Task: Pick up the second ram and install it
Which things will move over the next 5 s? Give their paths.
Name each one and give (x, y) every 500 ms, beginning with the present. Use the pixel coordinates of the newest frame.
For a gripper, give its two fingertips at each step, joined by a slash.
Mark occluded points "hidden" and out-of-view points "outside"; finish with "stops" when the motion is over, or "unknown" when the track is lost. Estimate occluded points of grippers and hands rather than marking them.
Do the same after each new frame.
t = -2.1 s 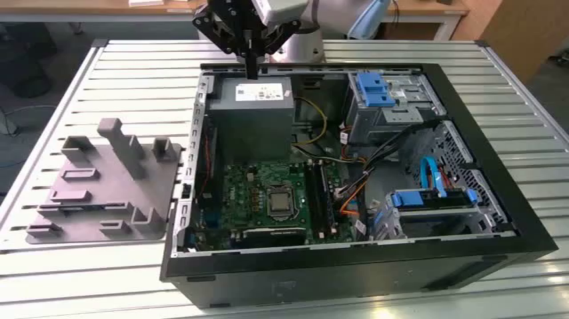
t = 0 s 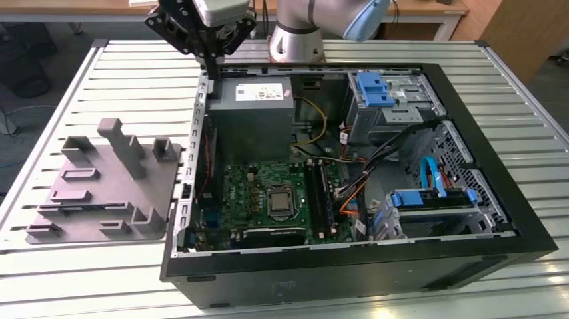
gripper: (214, 80)/(213, 80) (204, 81)/(204, 81) (196, 81)/(196, 81) (190, 81)/(189, 81) (183, 82)/(183, 82) (174, 82)/(173, 82) (164, 83)/(164, 83) (155, 83)/(155, 83) (146, 84)/(145, 84) (137, 84)/(137, 84) (129, 84)/(128, 84)

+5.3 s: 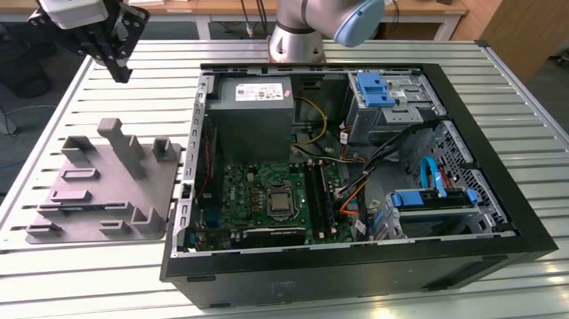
gripper: (124, 85)/(124, 85) (116, 85)/(116, 85) (109, 86)/(109, 86) (101, 86)/(101, 86) (94, 86)/(94, 86) (86, 87)/(86, 87) (76, 88)/(76, 88) (67, 88)/(67, 88) (59, 89)/(59, 89) (49, 90)/(49, 90) (40, 91)/(40, 91)

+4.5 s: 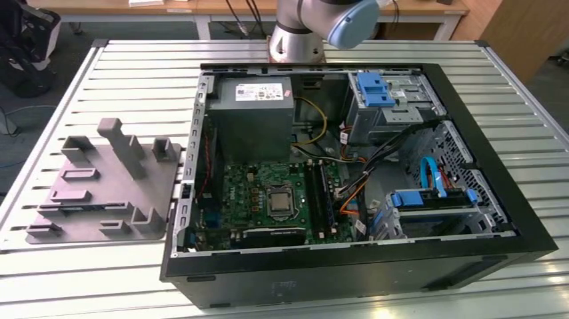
gripper: (49, 90)/(49, 90) (40, 91)/(40, 91) (39, 91)/(39, 91) (39, 91)/(39, 91) (38, 93)/(38, 93) (33, 101)/(33, 101) (28, 110)/(27, 110) (21, 120)/(21, 120) (16, 129)/(16, 129) (12, 136)/(11, 136) (7, 143)/(7, 143)

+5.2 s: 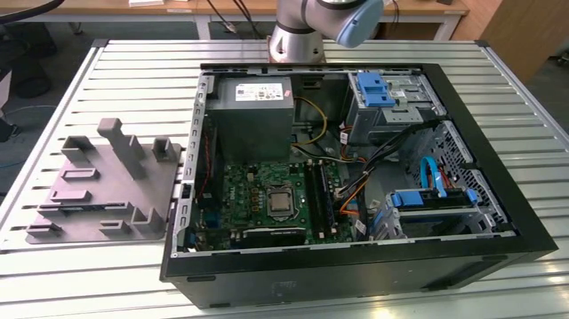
gripper: (6, 146)/(5, 146) (2, 152)/(1, 152) outside outside (4, 161)/(3, 161) (9, 165)/(9, 165) (15, 169)/(14, 169) (19, 173)/(19, 173) (23, 176)/(23, 176) (26, 179)/(26, 179) (29, 181)/(29, 181)

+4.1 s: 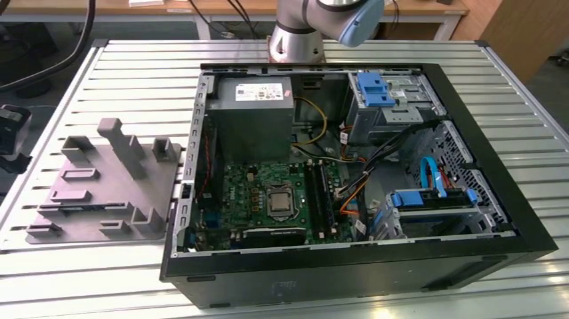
gripper: (24, 177)/(24, 177) (27, 179)/(27, 179) (29, 181)/(29, 181) (31, 183)/(31, 183) (34, 185)/(33, 185) (35, 186)/(35, 186) (37, 187)/(37, 187) (39, 189)/(39, 189) (41, 190)/(41, 190) (43, 192)/(43, 192) (45, 193)/(44, 193)

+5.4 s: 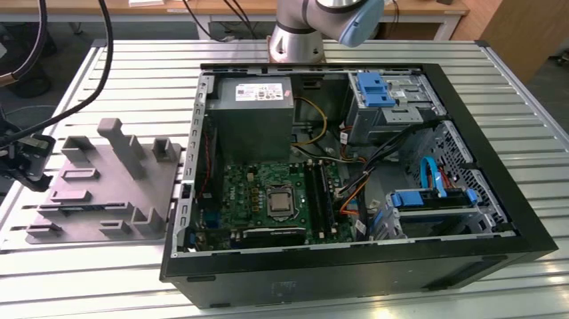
gripper: (46, 195)/(46, 195) (48, 196)/(48, 196) (50, 197)/(49, 197) (51, 199)/(51, 199) (53, 200)/(53, 200) (55, 201)/(54, 201) (57, 203)/(57, 203) (60, 206)/(60, 206) (63, 208)/(63, 208) stops

